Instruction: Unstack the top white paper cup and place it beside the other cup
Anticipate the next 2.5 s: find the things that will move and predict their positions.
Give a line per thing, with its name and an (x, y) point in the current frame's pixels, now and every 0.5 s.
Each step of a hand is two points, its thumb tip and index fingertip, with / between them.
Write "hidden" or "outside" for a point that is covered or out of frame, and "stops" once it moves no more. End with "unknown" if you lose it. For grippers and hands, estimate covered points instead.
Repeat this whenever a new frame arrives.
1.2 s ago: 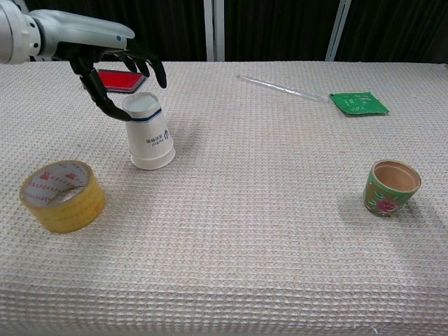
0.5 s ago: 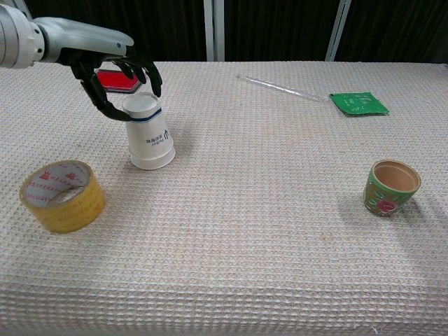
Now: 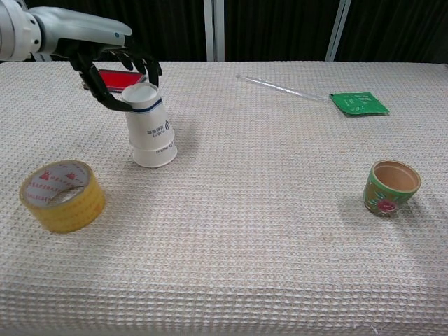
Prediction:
white paper cup: (148, 118) (132, 59) (137, 58) (149, 92) (156, 106) (157, 107)
five-fingered robot hand: (131, 108)/(155, 86) (109, 47)/(135, 28) (119, 46)/(137, 30) (137, 84)/(151, 64) (145, 98)/(160, 78) (144, 78)/(160, 59)

